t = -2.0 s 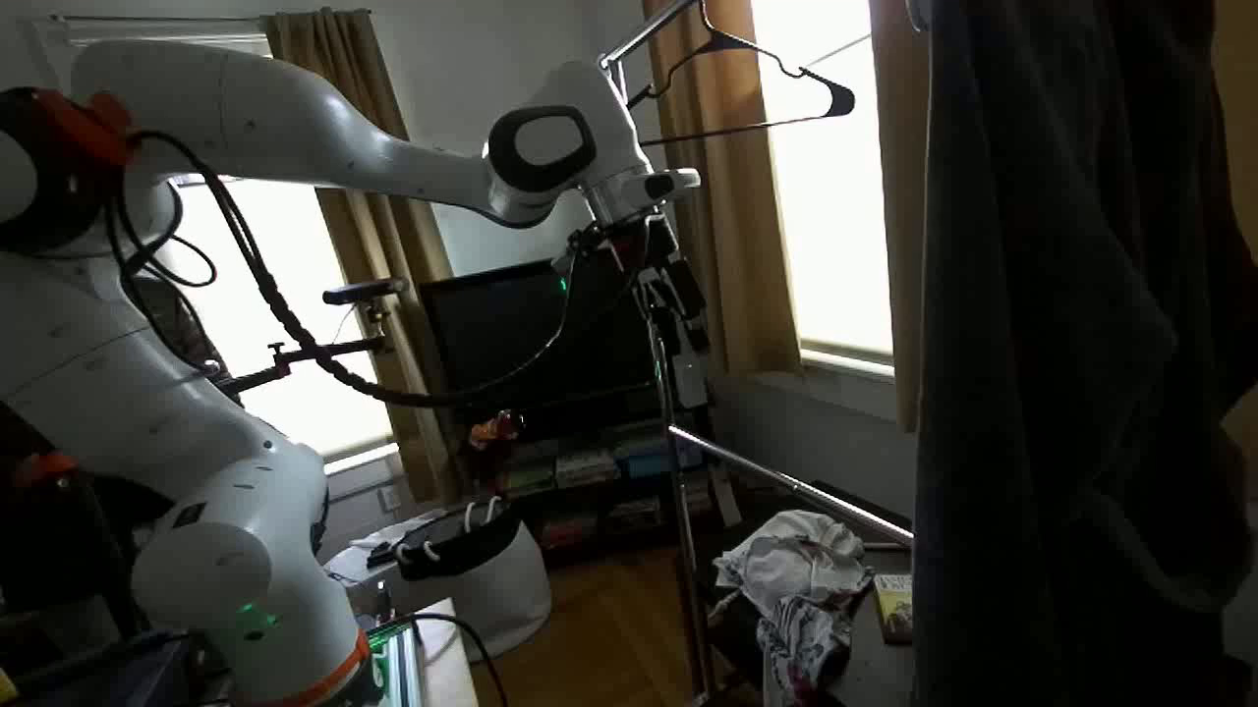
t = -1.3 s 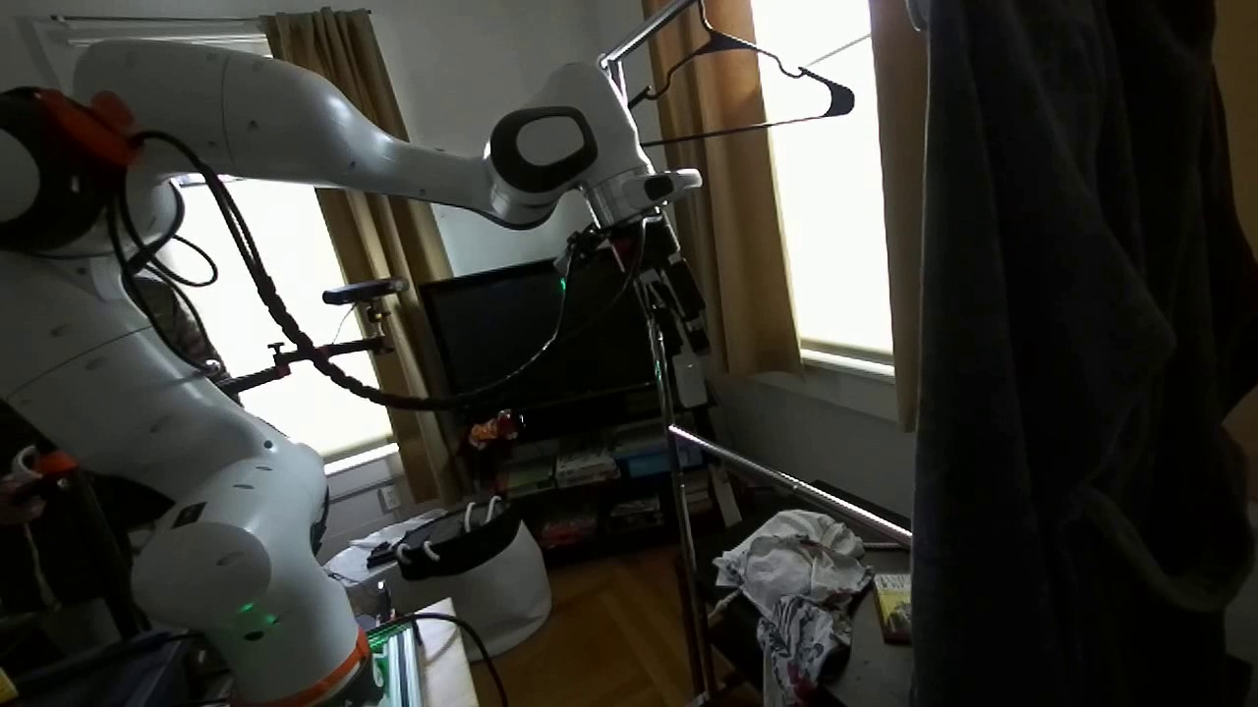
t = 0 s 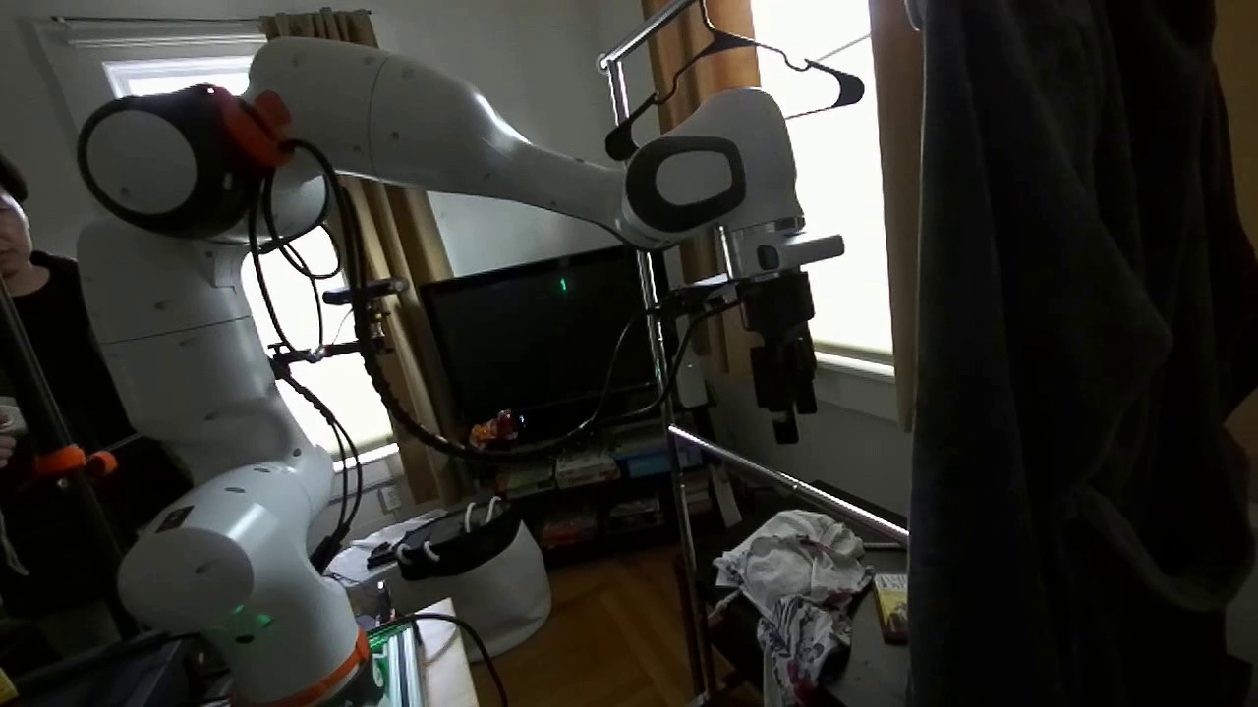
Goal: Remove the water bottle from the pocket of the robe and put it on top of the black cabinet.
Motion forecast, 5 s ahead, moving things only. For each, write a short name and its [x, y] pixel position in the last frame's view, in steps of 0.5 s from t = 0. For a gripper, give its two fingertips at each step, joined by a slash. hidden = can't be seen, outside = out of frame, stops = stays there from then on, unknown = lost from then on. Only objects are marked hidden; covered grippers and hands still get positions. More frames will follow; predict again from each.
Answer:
gripper: [792, 442]/[808, 416] [861, 437]/[886, 392] [937, 440]/[949, 389] [925, 449]/[942, 407] [910, 468]/[936, 430] [920, 501]/[966, 462] [959, 500]/[1009, 460] [960, 498]/[1001, 468] [949, 497]/[984, 470] [939, 504]/[964, 483] [930, 505]/[952, 487]

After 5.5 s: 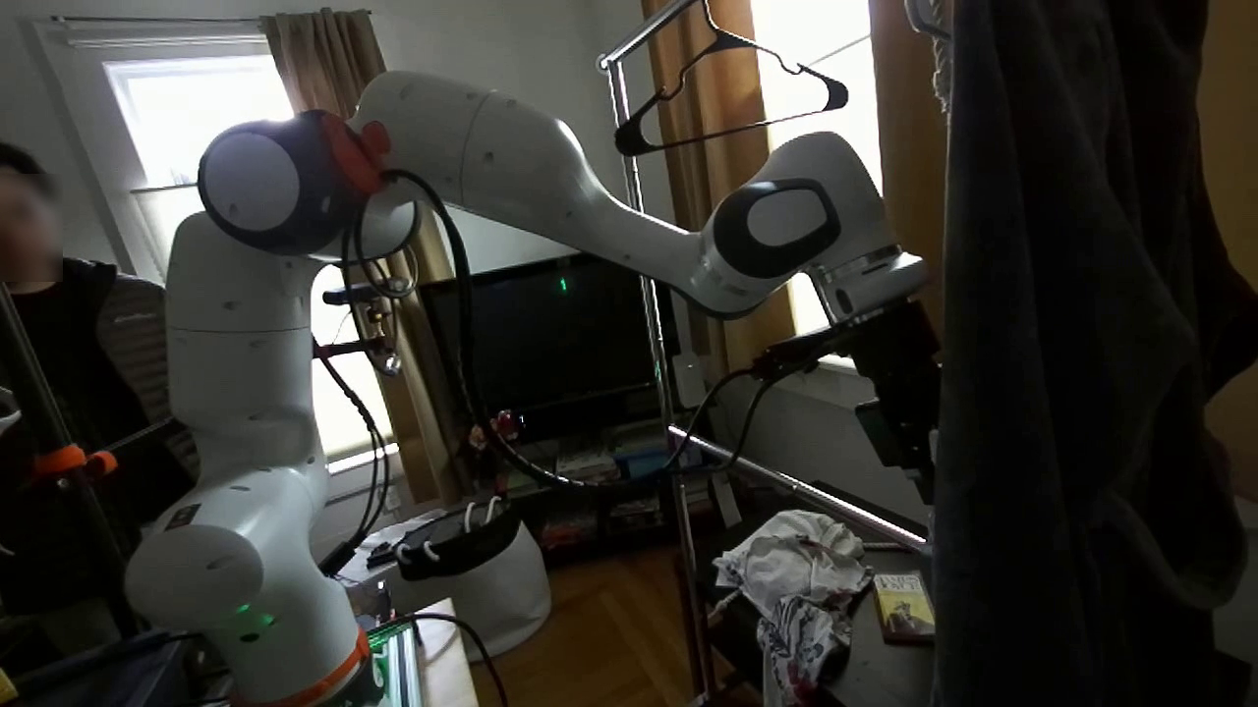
clear plastic water bottle: hidden hidden hidden hidden hidden hidden hidden [829, 339] [769, 364] [730, 399] [731, 453]
dark grey robe: [1087, 353] [1088, 353] [1089, 353] [1078, 357] [1054, 356] [1050, 355] [1053, 356] stops
gripper: [942, 501]/[975, 474] [960, 506]/[984, 487] [965, 502]/[982, 489] [966, 459]/[981, 444] [950, 398]/[961, 383] [944, 333]/[955, 316] [903, 230]/[909, 217] [808, 266]/[809, 256] [738, 308]/[735, 301] [729, 326]/[726, 318] [725, 383]/[721, 375]

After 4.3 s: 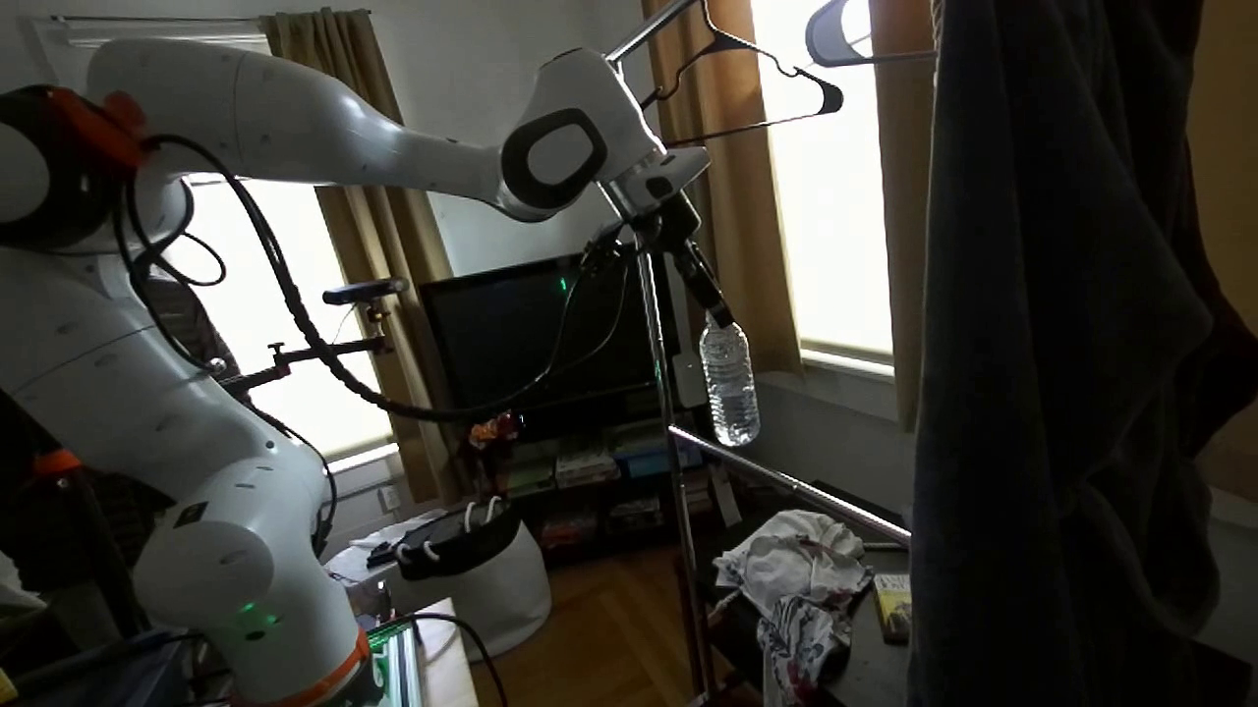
clear plastic water bottle: [729, 381] [730, 435] [731, 489] [686, 601] [682, 634] [715, 603] [737, 612] [754, 641] [769, 657] [787, 639] [813, 630]
gripper: [729, 325]/[726, 317] [727, 360]/[723, 352] [735, 439]/[732, 428] [692, 558]/[693, 544] [690, 592]/[693, 578] [717, 561]/[716, 547] [733, 602]/[729, 588] [757, 611]/[754, 598] [757, 615]/[755, 602] [775, 582]/[767, 571] [808, 580]/[794, 573]

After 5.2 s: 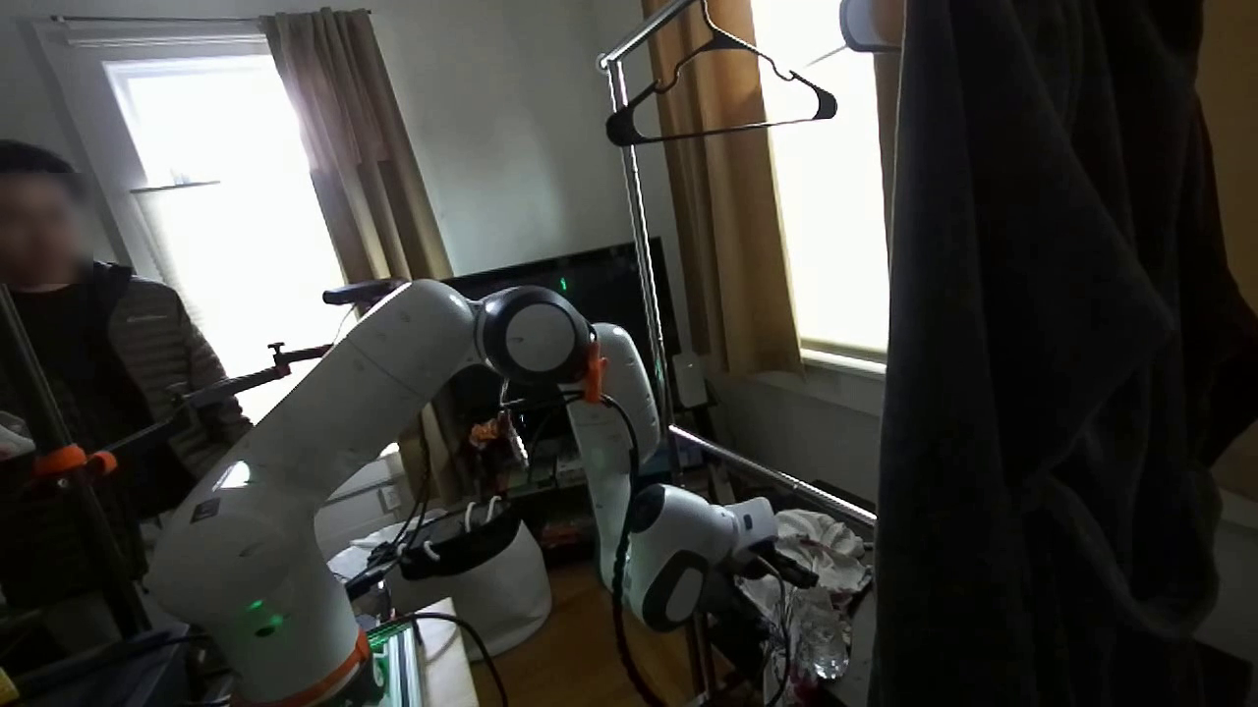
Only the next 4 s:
clear plastic water bottle: [822, 628] [833, 626] [849, 626] [862, 638] stops
gripper: [811, 579]/[797, 572] [825, 574]/[812, 565] [842, 578]/[830, 567] [858, 591]/[847, 579] [870, 597]/[852, 576] [874, 598]/[842, 563] [832, 611]/[792, 585] [772, 607]/[724, 591] [706, 558]/[654, 556]

